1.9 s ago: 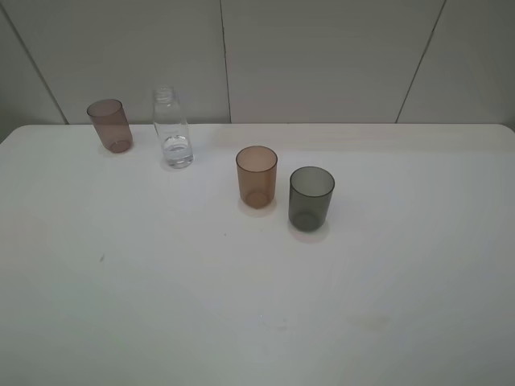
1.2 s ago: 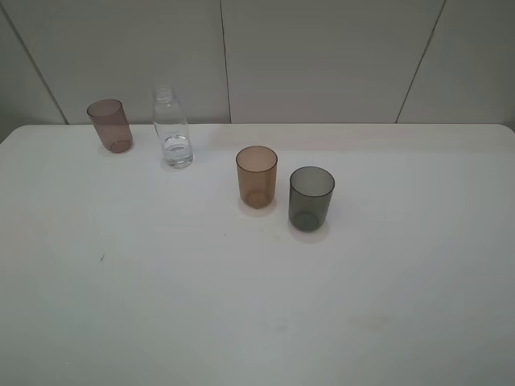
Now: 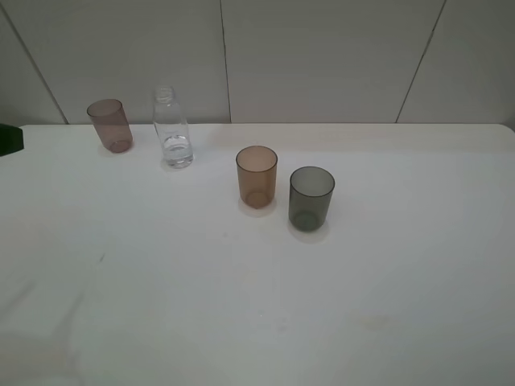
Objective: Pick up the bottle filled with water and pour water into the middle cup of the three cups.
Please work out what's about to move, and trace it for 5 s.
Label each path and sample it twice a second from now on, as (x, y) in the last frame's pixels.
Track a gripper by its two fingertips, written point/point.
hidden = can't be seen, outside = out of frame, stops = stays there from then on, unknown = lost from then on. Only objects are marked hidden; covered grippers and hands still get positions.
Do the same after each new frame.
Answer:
black robot gripper: (0, 129)/(23, 138) (42, 130)/(70, 137) (83, 131)/(117, 137) (125, 132)/(165, 137) (141, 129)/(179, 132) (152, 127)/(189, 130) (159, 128)/(195, 131) (162, 131)/(196, 134) (163, 125)/(195, 127) (162, 125)/(194, 127) (159, 123)/(192, 127)

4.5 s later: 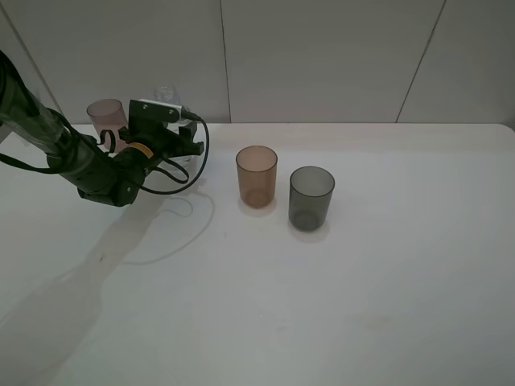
clear plastic bottle: (174, 129) (170, 126) (168, 124) (168, 146) (178, 144) (184, 141) (186, 138) (191, 144) (194, 135) (196, 128) (198, 123)
black robot gripper: (163, 125)/(194, 127) (159, 123)/(192, 127) (159, 115)/(190, 130) (167, 136)/(186, 164) (182, 127)/(192, 158) (189, 124)/(193, 158) (192, 123)/(194, 157) (200, 128)/(197, 163) (204, 121)/(198, 155) (207, 115)/(197, 149) (210, 112)/(197, 146)

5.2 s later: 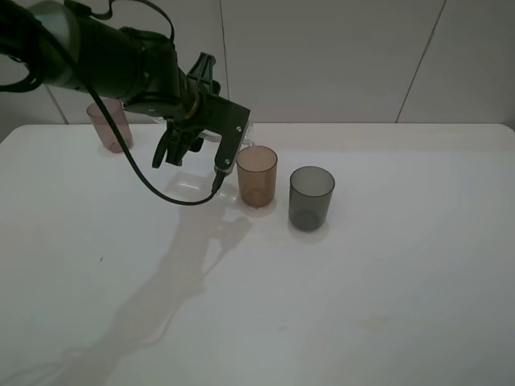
clear plastic bottle: (200, 121) (201, 118) (203, 113) (206, 109) (210, 104) (215, 98) (216, 97) (220, 97) (214, 94) (196, 85) (180, 95)
black robot gripper: (212, 111)/(198, 146) (215, 109)/(199, 142) (217, 107)/(200, 140) (221, 104)/(200, 135) (225, 100)/(200, 130) (229, 95)/(200, 123) (231, 94)/(200, 121) (235, 95)/(204, 122) (225, 93)/(208, 121) (200, 87)/(216, 116) (176, 97)/(210, 113)

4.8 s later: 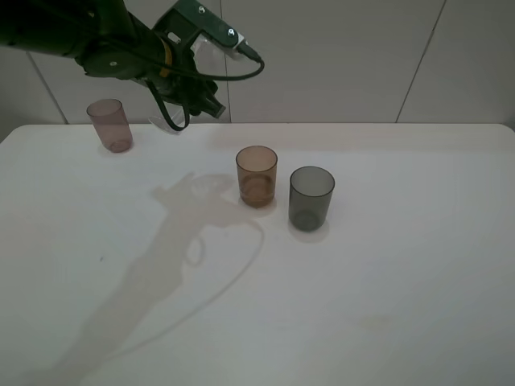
clear plastic bottle: (188, 82) (172, 109) (166, 125) (170, 145) (169, 151) (167, 153) stops
black robot gripper: (187, 90)/(220, 110) (163, 106)/(199, 116) (159, 126)/(192, 133) (162, 143)/(197, 151) (161, 146)/(201, 155) (159, 133)/(201, 142) (153, 104)/(198, 114) outside outside outside outside

